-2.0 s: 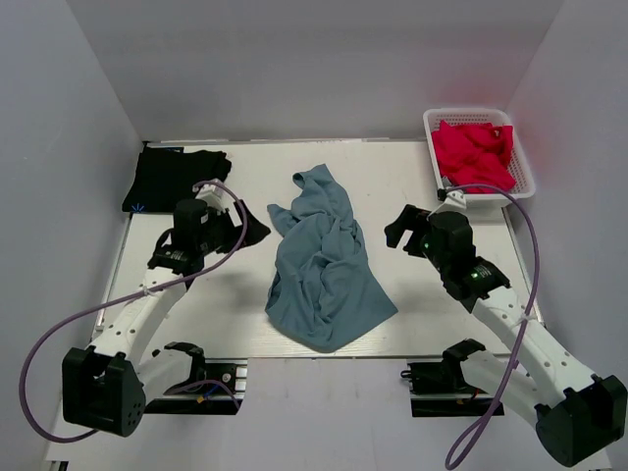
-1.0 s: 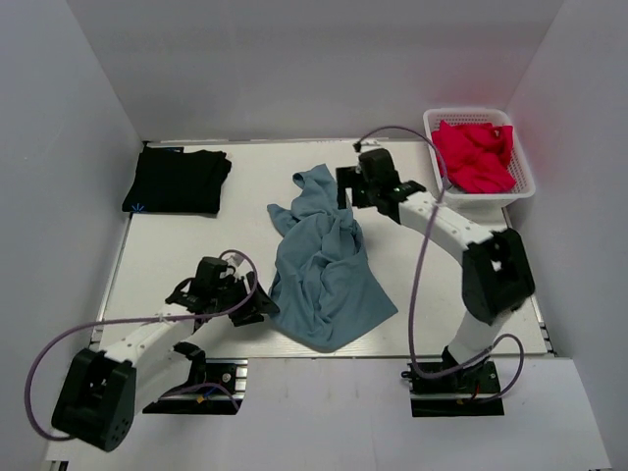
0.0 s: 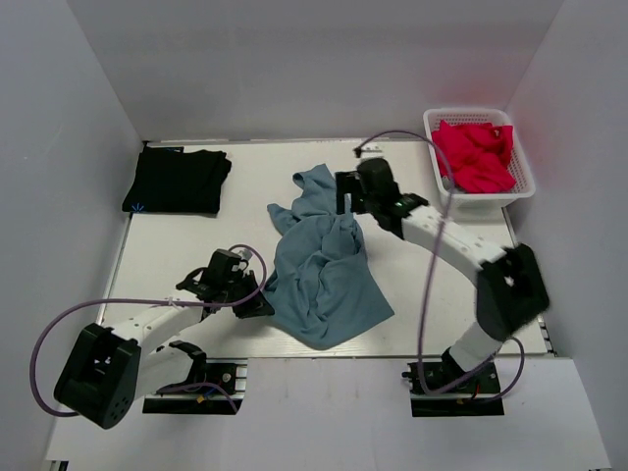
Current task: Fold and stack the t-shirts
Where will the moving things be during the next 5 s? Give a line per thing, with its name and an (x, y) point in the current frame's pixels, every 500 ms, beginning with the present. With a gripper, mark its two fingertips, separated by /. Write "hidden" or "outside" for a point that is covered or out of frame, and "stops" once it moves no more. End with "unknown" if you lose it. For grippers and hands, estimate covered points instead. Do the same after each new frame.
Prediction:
blue-grey t-shirt: (324, 268) (323, 267) (323, 256) (320, 213) (311, 167) (310, 181) (319, 215) (325, 260) (325, 257) (325, 256) (322, 250)
robot's left gripper: (273, 311)/(273, 311) (274, 305)/(274, 305) (278, 299)/(278, 299) (287, 195)/(287, 195) (245, 47)/(245, 47) (183, 63)/(183, 63) (275, 55)/(275, 55) (279, 144)/(307, 142) (256, 176)/(286, 170) (245, 257)/(273, 248) (222, 293)/(248, 275)
robot's right gripper: (338, 202)/(368, 197) (372, 291)/(402, 291) (360, 295)/(360, 295) (376, 195)/(376, 195) (457, 78)/(457, 78) (543, 50)/(543, 50) (436, 50)/(436, 50) (369, 139)/(397, 142) (367, 185)/(397, 189) (365, 281)/(393, 287) (374, 243)/(400, 254)

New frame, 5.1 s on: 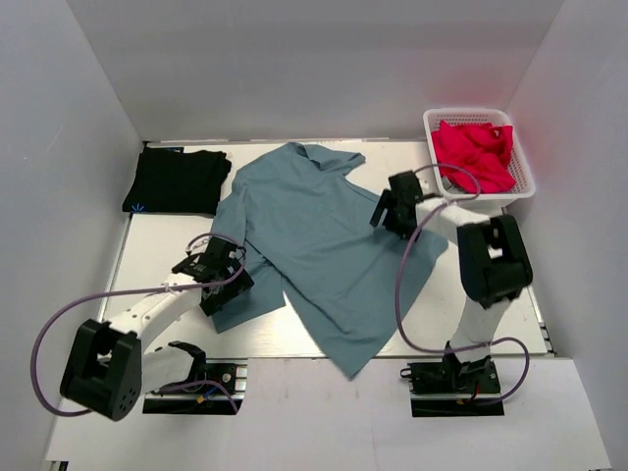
blue-grey t-shirt: (321, 248) (320, 239) (320, 238) (315, 243) (306, 250) (306, 250) (306, 250) (307, 251) (312, 245) (315, 243) (317, 228)
robot's left gripper: (221, 306)/(247, 288) (226, 326)/(254, 308) (248, 257)/(276, 245) (252, 277)/(278, 265) (255, 314)/(279, 300) (249, 269)/(276, 259) (245, 233)/(273, 221) (254, 201)/(279, 190) (255, 194)/(279, 183) (263, 188)/(287, 180) (266, 174)/(288, 164)
robot's right gripper: (376, 226)/(402, 237) (374, 195)/(399, 203) (365, 221)/(392, 223) (363, 262)/(387, 270) (371, 220)/(395, 229) (379, 208)/(406, 212) (386, 244)/(412, 251) (389, 260)/(414, 272) (413, 280)/(440, 295) (396, 238)/(424, 248) (385, 209)/(411, 218)

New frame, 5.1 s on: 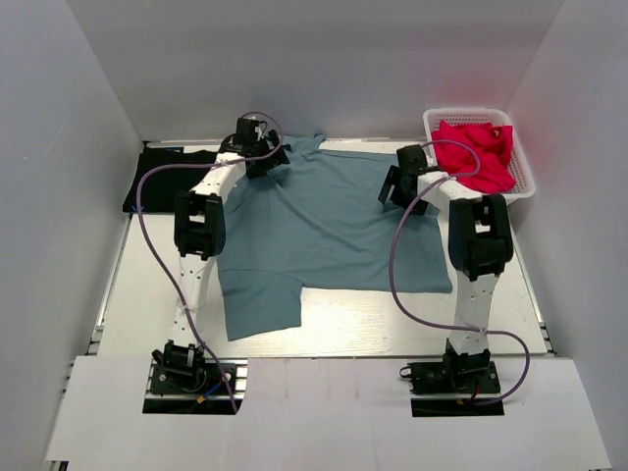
blue-grey t-shirt: (317, 225) (318, 218) (318, 218) (318, 218) (318, 218) (318, 218) (318, 220) (319, 229) (321, 229) (322, 219) (324, 208)
robot's left gripper: (264, 173)/(286, 162) (252, 174)/(274, 162) (239, 269)/(267, 256) (228, 336)/(255, 319) (249, 335)/(251, 334) (251, 327)/(251, 327) (249, 326)/(249, 326) (248, 341)/(248, 341) (261, 301)/(261, 301) (262, 233)/(262, 233) (255, 195)/(255, 195)
robot's right gripper: (386, 203)/(411, 212) (390, 193)/(416, 203) (388, 229)/(415, 239) (390, 236)/(415, 249) (400, 239)/(425, 254) (423, 262)/(448, 279) (442, 273)/(442, 274) (442, 301)/(442, 301) (439, 292)/(439, 292) (435, 254)/(435, 254) (433, 229)/(433, 229)

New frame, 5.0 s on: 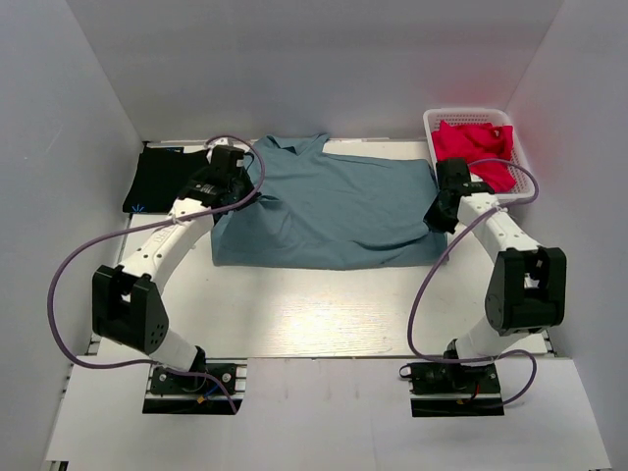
blue-grey t-shirt: (324, 208) (324, 203) (324, 203) (324, 203) (322, 214) (321, 235) (321, 245) stops
robot's left gripper: (254, 195)/(254, 195) (255, 176)/(255, 176) (239, 167)/(266, 159) (233, 219)/(261, 208) (235, 244)/(260, 231) (220, 304)/(247, 286) (251, 232)/(278, 218) (274, 236)/(295, 231) (276, 236)/(288, 234) (284, 234)/(284, 234) (302, 223)/(302, 223)
robot's right gripper: (433, 229)/(433, 229) (439, 224)/(439, 224) (429, 210)/(451, 223) (404, 227)/(431, 240) (395, 241)/(421, 253) (396, 283)/(424, 293) (392, 255)/(421, 263) (399, 255)/(428, 265) stops

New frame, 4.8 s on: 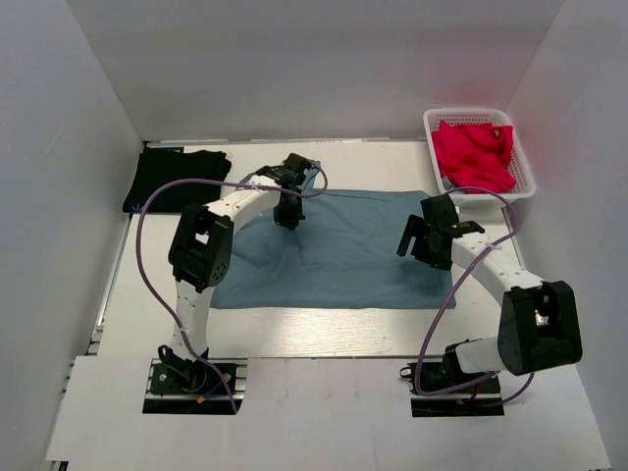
robot's left gripper: (293, 228)/(293, 228) (287, 217)/(315, 219) (276, 176)/(305, 174) (274, 188)/(299, 186) (284, 184)/(300, 182) (289, 180)/(289, 180) (269, 170)/(269, 170) (264, 182)/(264, 182) (265, 183)/(265, 183) (263, 178)/(263, 178) (248, 203)/(248, 203)
robot's right gripper: (402, 254)/(431, 264) (402, 254)/(431, 264) (402, 244)/(431, 254) (405, 236)/(434, 246) (410, 238)/(440, 249) (412, 231)/(441, 242) (404, 195)/(429, 209) (401, 183)/(421, 199) (401, 192)/(416, 204) (407, 198)/(412, 203) (415, 210)/(417, 211)

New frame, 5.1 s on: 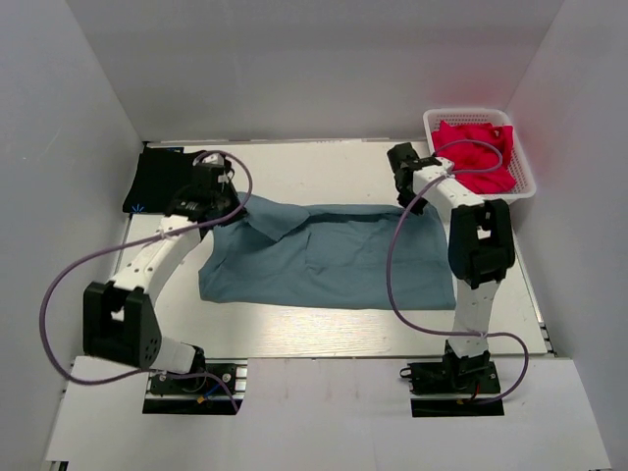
blue-grey t-shirt: (324, 255) (328, 261) (328, 261) (328, 261) (328, 261) (328, 261) (328, 260) (325, 264) (319, 270) (312, 274) (310, 274)
robot's left gripper: (245, 211)/(245, 211) (236, 237)/(236, 237) (222, 300)/(249, 281) (235, 245)/(260, 227) (244, 240)/(268, 225) (243, 240)/(268, 225) (241, 240)/(266, 226) (239, 242)/(264, 228) (235, 246)/(260, 232) (226, 251)/(252, 237) (225, 251)/(252, 237)
robot's right gripper: (416, 211)/(419, 213) (419, 223)/(420, 223) (420, 246)/(430, 252) (397, 194)/(415, 203) (393, 197)/(409, 203) (404, 205)/(412, 208) (415, 203)/(415, 203) (430, 225)/(430, 225) (439, 252)/(441, 253) (456, 281)/(457, 283) (422, 241)/(436, 248)

